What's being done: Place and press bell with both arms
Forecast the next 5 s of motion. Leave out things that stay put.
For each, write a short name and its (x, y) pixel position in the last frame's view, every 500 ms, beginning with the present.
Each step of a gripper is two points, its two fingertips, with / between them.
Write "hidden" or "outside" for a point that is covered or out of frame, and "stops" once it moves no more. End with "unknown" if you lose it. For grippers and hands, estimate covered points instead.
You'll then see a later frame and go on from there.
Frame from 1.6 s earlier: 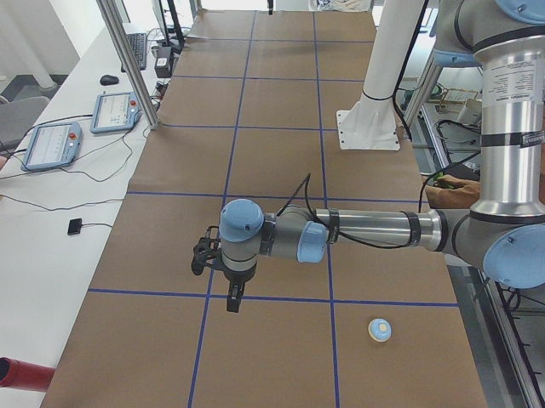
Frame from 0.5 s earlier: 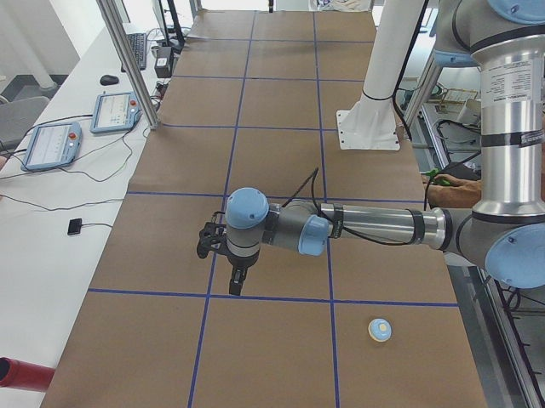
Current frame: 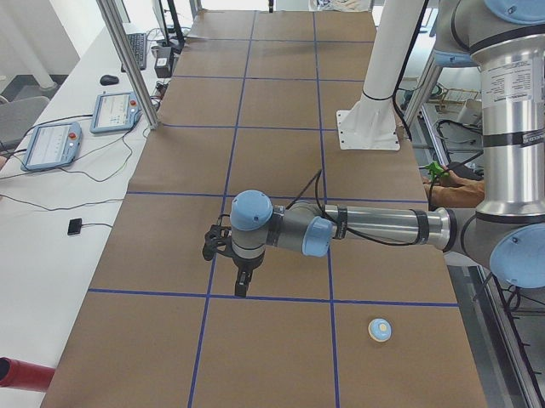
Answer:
robot's left gripper: (243, 292)/(251, 263) (257, 298)/(264, 269) (284, 310)/(288, 281) (322, 323)/(323, 295) (349, 335)/(349, 305) (362, 342)/(361, 312) (365, 340)/(366, 312) (368, 340)/(368, 312) (381, 341)/(380, 312) stops

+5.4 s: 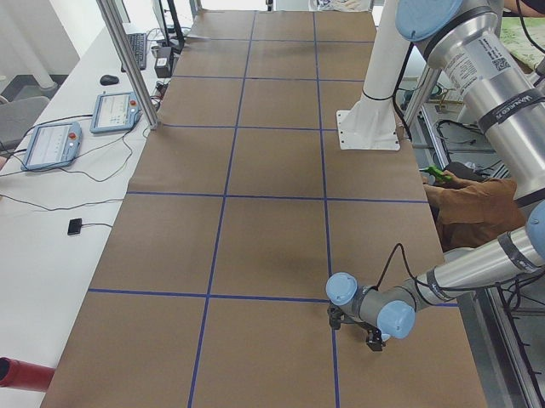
blue and cream bell: (380, 330) hidden hidden hidden hidden (302, 233) (277, 189) (252, 146) (258, 135) (264, 124) (267, 121)
robot's left gripper: (382, 344)/(381, 316) (382, 339)/(381, 319) (378, 315)/(378, 295) (359, 295)/(361, 276) (322, 267)/(326, 249) (281, 235)/(286, 220) (255, 195)/(259, 182) (251, 150)/(254, 140) (255, 127)/(256, 119) (268, 126)/(267, 119) (273, 129)/(272, 121)

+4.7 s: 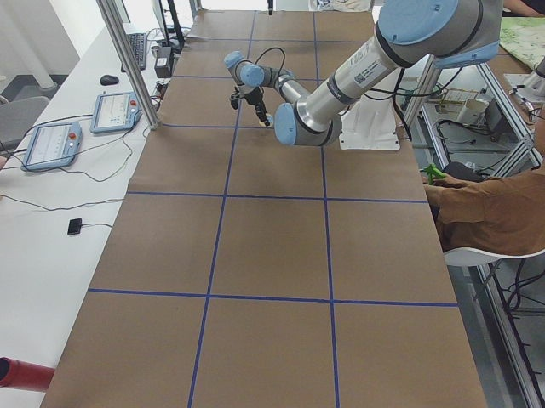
robot's left gripper: (271, 127)/(270, 120) (273, 129)/(272, 122) (273, 129)/(272, 121) (270, 129)/(269, 120) (257, 121)/(255, 111) (250, 142)/(251, 129) (250, 169)/(253, 154) (249, 192)/(254, 175) (248, 201)/(254, 184) stops
robot's right gripper: (271, 16)/(270, 11) (271, 16)/(270, 11) (271, 17)/(270, 12) (270, 17)/(269, 12) (265, 19)/(262, 14) (260, 32)/(259, 27) (261, 60)/(263, 55) (269, 91)/(272, 86) (270, 105)/(270, 105) (270, 113)/(270, 113) (269, 120)/(269, 120)

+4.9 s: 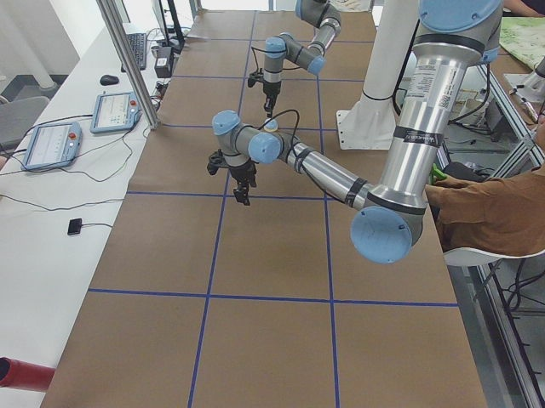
robot's left gripper: (247, 205)/(254, 188) (248, 205)/(254, 188) (248, 205)/(254, 188) (248, 204)/(254, 187) (248, 205)/(255, 188) (247, 205)/(254, 187) (243, 211)/(251, 191) (235, 243)/(246, 219) (235, 268)/(246, 241) (237, 274)/(247, 246) (245, 297)/(252, 267)
robot's right gripper: (269, 119)/(269, 119) (271, 120)/(271, 120) (271, 120)/(271, 120) (271, 120)/(271, 120) (270, 115)/(270, 115) (268, 79)/(268, 79) (262, 46)/(262, 46) (263, 20)/(263, 20) (268, 13)/(267, 11) (269, 13)/(267, 7) (269, 13)/(267, 6)

